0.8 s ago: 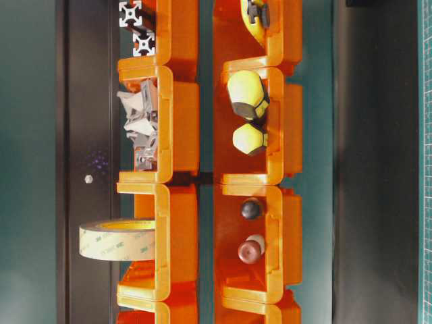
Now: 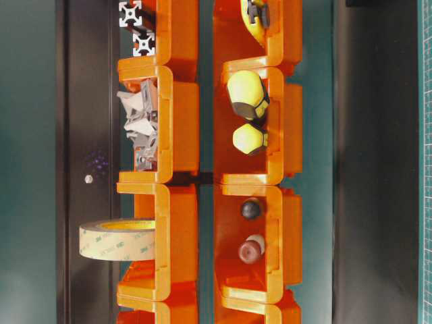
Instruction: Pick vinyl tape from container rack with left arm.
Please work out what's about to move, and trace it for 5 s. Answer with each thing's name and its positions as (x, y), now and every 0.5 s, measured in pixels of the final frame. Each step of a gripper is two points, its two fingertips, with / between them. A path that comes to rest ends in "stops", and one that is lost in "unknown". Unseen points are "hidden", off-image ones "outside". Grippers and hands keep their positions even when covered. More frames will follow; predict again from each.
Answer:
red vinyl tape roll: (146, 323) (146, 323) (146, 323) (146, 323) (146, 323) (113, 323) (61, 323) hidden hidden (283, 262) (404, 271)
black robot gripper: outside outside outside outside outside outside outside outside outside (274, 286)/(304, 312) (401, 286)/(431, 316)

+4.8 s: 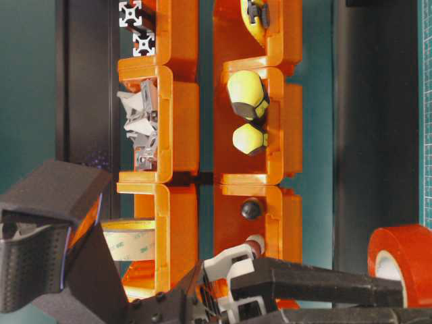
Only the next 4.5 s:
black robot gripper: (404, 294)/(431, 316) (397, 274)/(431, 316) (392, 258)/(431, 316) (346, 268)/(380, 319) (165, 310)/(169, 323) outside outside outside outside outside

